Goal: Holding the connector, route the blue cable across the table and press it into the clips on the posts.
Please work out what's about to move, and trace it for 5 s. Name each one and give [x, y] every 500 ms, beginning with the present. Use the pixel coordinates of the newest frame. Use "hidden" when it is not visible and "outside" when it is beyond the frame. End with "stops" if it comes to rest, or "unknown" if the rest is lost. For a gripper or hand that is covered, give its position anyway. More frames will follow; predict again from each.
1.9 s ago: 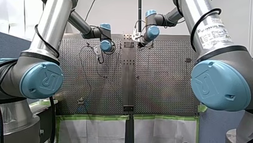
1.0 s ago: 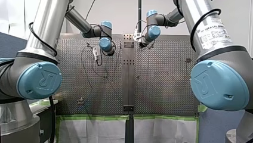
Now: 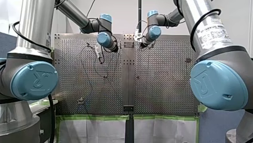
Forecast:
robot's left gripper: [116, 48] [118, 43] [125, 41] [127, 43] [128, 42] [130, 46] [129, 41] [128, 43] [128, 44] [128, 47] [127, 52]
robot's right gripper: [142, 45] [143, 46] [143, 46] [143, 46] [143, 46] [143, 46] [143, 46] [143, 45] [143, 46] [142, 46] [143, 53]

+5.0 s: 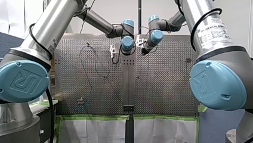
robot's left gripper: [127, 52] [127, 58] [127, 63] [128, 78] [129, 78] [131, 77] [131, 77] [132, 76] [132, 79] [131, 76] [133, 72]
robot's right gripper: [143, 53] [145, 62] [146, 70] [146, 70] [147, 72] [150, 76] [150, 76] [150, 78] [152, 77] [156, 75] [158, 75]

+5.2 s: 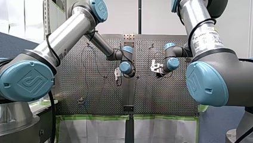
robot's left gripper: [133, 73] [132, 76] [135, 72] [142, 75] [148, 71] [148, 73] [148, 77] [148, 72] [149, 77] [150, 77] [150, 75]
robot's right gripper: [157, 75] [157, 75] [158, 76] [160, 71] [163, 69] [166, 69] stops

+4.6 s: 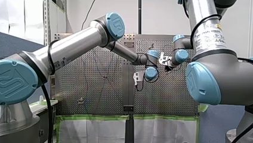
robot's left gripper: [150, 76] [150, 75] [150, 65] [152, 57] [151, 52] [150, 50] [148, 49] [146, 47] [145, 48] [145, 49] [145, 51]
robot's right gripper: [166, 68] [166, 67] [167, 56] [167, 53] [166, 49] [165, 43] [164, 42] [163, 43] [163, 45] stops

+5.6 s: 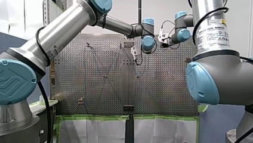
robot's left gripper: [148, 49] [146, 41] [140, 34] [138, 31] [140, 47] [138, 53] [136, 59] [131, 64] [127, 69] [124, 73] [118, 80]

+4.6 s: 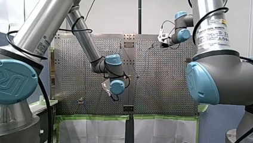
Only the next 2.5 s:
robot's left gripper: [123, 74] [117, 81] [115, 84] stops

